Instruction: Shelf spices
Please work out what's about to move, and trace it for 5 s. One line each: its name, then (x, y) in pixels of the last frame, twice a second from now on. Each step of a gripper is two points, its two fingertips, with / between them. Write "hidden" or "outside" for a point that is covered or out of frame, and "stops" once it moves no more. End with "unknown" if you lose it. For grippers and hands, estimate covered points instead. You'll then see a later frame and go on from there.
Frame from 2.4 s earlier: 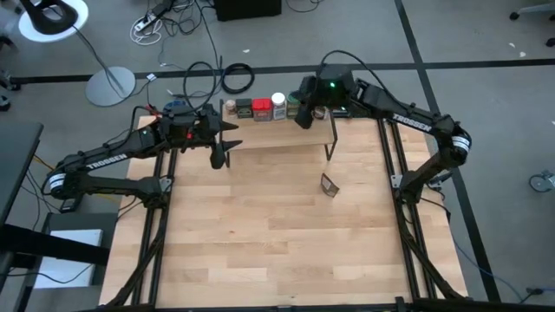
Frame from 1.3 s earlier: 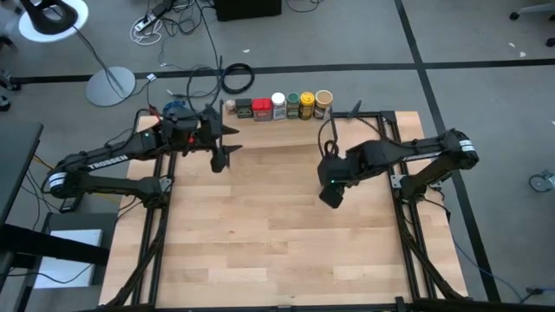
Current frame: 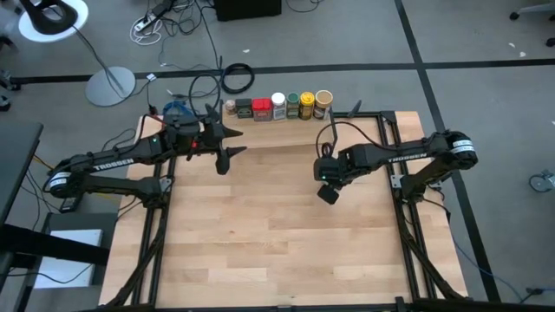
brown spice pouch: hidden (313, 143) (319, 117) (313, 120) (310, 119) (310, 115) (310, 115) (311, 115) (311, 115) (313, 114) hidden
robot's right gripper: (332, 182)/(332, 182) (321, 143)/(321, 143) (326, 116)/(326, 116) (318, 117)/(318, 116) (317, 111)/(317, 111) (317, 112)/(317, 111) (315, 114)/(316, 112) (316, 114)/(317, 111) (317, 112)/(318, 109) (315, 103)/(317, 99) (297, 111)/(299, 105)

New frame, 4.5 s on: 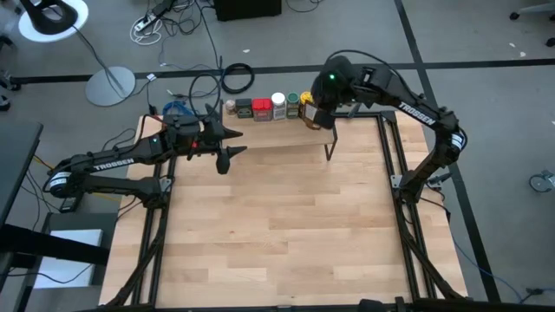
robot's left gripper: (243, 134)/(247, 147) (244, 137)/(248, 149) (207, 119)/(213, 133) (190, 126)/(196, 140) (196, 128)/(201, 141) stops
robot's right gripper: (315, 103)/(317, 99) (297, 111)/(299, 105) (302, 130)/(302, 130) (326, 153)/(326, 153) (326, 135)/(328, 133) (323, 129)/(323, 129) (324, 128)/(324, 128) (320, 130)/(324, 127) (318, 127)/(324, 123) stops

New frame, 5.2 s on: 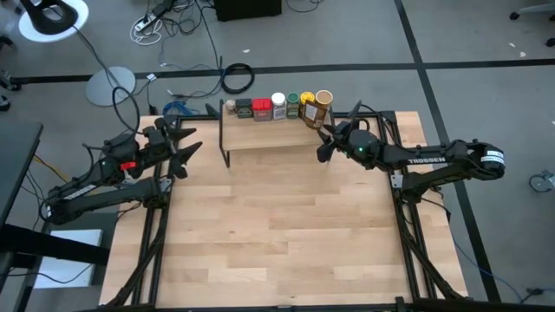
brown spice pouch: (314, 114) (313, 116) (312, 117) (312, 117) (313, 116) (320, 117) (329, 120) (328, 122) (328, 121) stops
robot's right gripper: (317, 130)/(323, 126) (316, 125)/(323, 119) (313, 127)/(319, 120) (314, 120)/(318, 116) (318, 114)/(318, 114) (327, 115)/(327, 115) (334, 119)/(334, 119) (333, 121)/(333, 121) (334, 120)/(334, 120) (333, 117)/(333, 117) (328, 118)/(328, 118)

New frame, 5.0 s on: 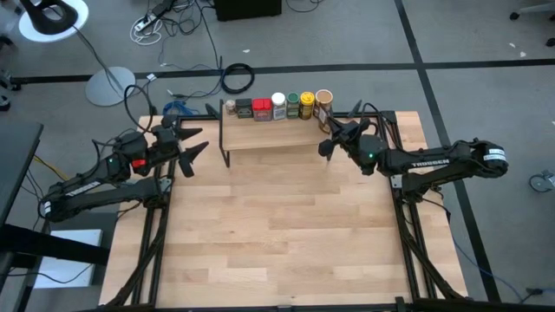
robot's left gripper: (204, 130)/(210, 142) (204, 130)/(210, 143) (204, 130)/(210, 143) (204, 130)/(210, 143) (194, 123)/(200, 136) (164, 117)/(172, 131) (198, 143)/(202, 156) (214, 148)/(219, 159) stops
robot's right gripper: (328, 118)/(328, 118) (325, 118)/(325, 118) (325, 117)/(326, 116) (330, 107)/(336, 104) (333, 120)/(335, 117) (362, 129)/(362, 129) (349, 157)/(349, 157) (343, 166)/(343, 166) stops

